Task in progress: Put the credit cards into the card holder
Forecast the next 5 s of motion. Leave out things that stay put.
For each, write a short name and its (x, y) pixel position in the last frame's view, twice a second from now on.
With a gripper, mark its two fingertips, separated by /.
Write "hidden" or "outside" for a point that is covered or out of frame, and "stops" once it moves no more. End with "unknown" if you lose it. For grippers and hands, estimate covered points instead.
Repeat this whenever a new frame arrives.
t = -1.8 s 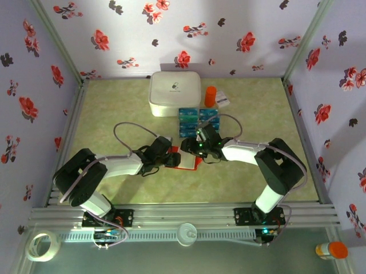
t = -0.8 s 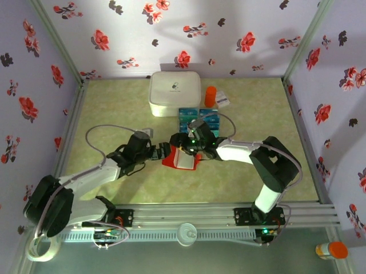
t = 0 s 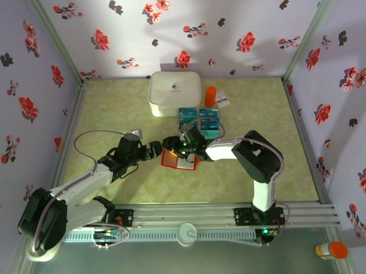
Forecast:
blue credit card: (188, 134) (188, 134) (188, 134) (188, 134) (188, 134) (188, 134) (188, 134) (189, 134) (190, 134) (193, 131) (194, 126)
clear rack of teal and blue cards: (199, 124) (199, 124) (199, 124) (199, 124) (199, 124) (199, 124) (199, 124) (199, 124) (200, 124) (208, 126) (211, 127)
robot's left gripper: (142, 151)/(159, 146) (144, 153)/(161, 148) (154, 151)/(172, 149) (150, 155)/(168, 153) stops
robot's right gripper: (162, 146)/(170, 151) (168, 143)/(175, 148) (181, 138)/(189, 143) (194, 127)/(206, 126) (188, 132)/(198, 128) (186, 132)/(192, 127) (186, 132)/(191, 128) (188, 132)/(190, 129) (190, 132)/(192, 131) (195, 131)/(196, 131) (193, 125)/(193, 125)

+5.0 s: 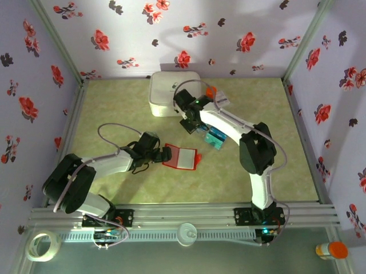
blue credit card: (194, 126) (185, 130) (176, 143) (176, 148) (177, 149) (178, 148) (180, 147) (182, 149) (183, 151) stops
robot's right gripper: (193, 125)/(193, 125) (189, 130)/(189, 130) (181, 143)/(181, 143) (179, 148)/(180, 148) (180, 150)/(180, 150) (179, 150)/(180, 150) (184, 147)/(184, 147) (188, 152)/(188, 152) (187, 152)/(187, 152) stops

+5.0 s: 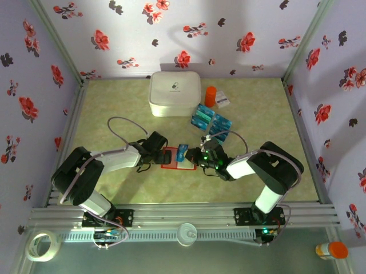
blue credit card: (182, 153) (181, 156) (181, 158) (178, 159) (175, 159) (175, 159) (173, 159) (170, 158) stops
robot's left gripper: (147, 156)/(167, 157) (147, 156)/(167, 157) (147, 156)/(167, 157) (147, 156)/(167, 157) (145, 156)/(164, 156) (141, 159)/(160, 159) (140, 159)/(160, 159) (140, 159)/(160, 159) (136, 157)/(156, 156) stops
robot's right gripper: (185, 154)/(185, 154) (185, 158)/(185, 158) (185, 160)/(185, 160) (182, 160)/(182, 160) (180, 159)/(185, 160) (180, 156)/(183, 156) (178, 157)/(180, 157) (173, 157)/(175, 157) (175, 152)/(176, 152) (175, 157)/(177, 157) (174, 158)/(175, 158)

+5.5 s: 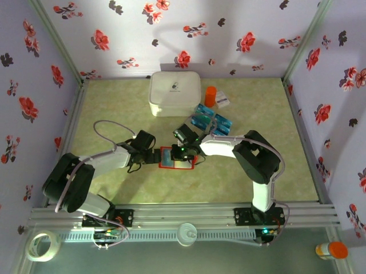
robot's left gripper: (137, 158)/(157, 156) (137, 158)/(156, 156) (138, 151)/(157, 148) (154, 154)/(174, 152) (157, 157)/(176, 156) (157, 157)/(176, 156) (158, 155)/(177, 154) (160, 157)/(179, 157) (160, 157)/(179, 157) (160, 159)/(177, 158) (161, 159)/(175, 158)
robot's right gripper: (173, 158)/(174, 158) (174, 155)/(176, 155) (191, 151)/(193, 151) (191, 152)/(193, 152) (187, 150)/(188, 151) (185, 149)/(187, 149) (186, 148)/(188, 149) (188, 149)/(190, 149) (185, 153)/(186, 153) (184, 153)/(185, 153) (183, 149)/(187, 150)

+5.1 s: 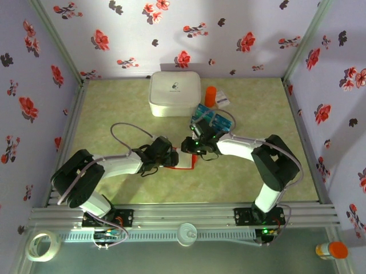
robot's right gripper: (183, 149)/(187, 149) (188, 152)/(188, 152) (184, 151)/(184, 152) (183, 151)/(183, 151) (180, 146)/(187, 148) (182, 150)/(188, 152) (184, 152)/(187, 152) (179, 150)/(182, 151) (178, 147)/(185, 149) (178, 149)/(186, 151) (176, 147)/(183, 149)

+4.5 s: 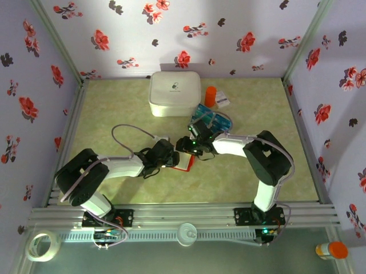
robot's left gripper: (164, 157)/(177, 157) (164, 156)/(178, 157) (164, 158)/(181, 158) (152, 150)/(170, 148) (139, 154)/(157, 150) (141, 160)/(160, 157) (147, 156)/(166, 154) stops
robot's right gripper: (178, 149)/(185, 151) (176, 147)/(183, 149) (176, 146)/(182, 149) (165, 143)/(172, 146) (161, 147)/(168, 150) (162, 143)/(169, 146) (172, 141)/(180, 144) (193, 157)/(202, 159) (196, 158)/(198, 159) (201, 158)/(202, 158) (196, 151)/(201, 151)

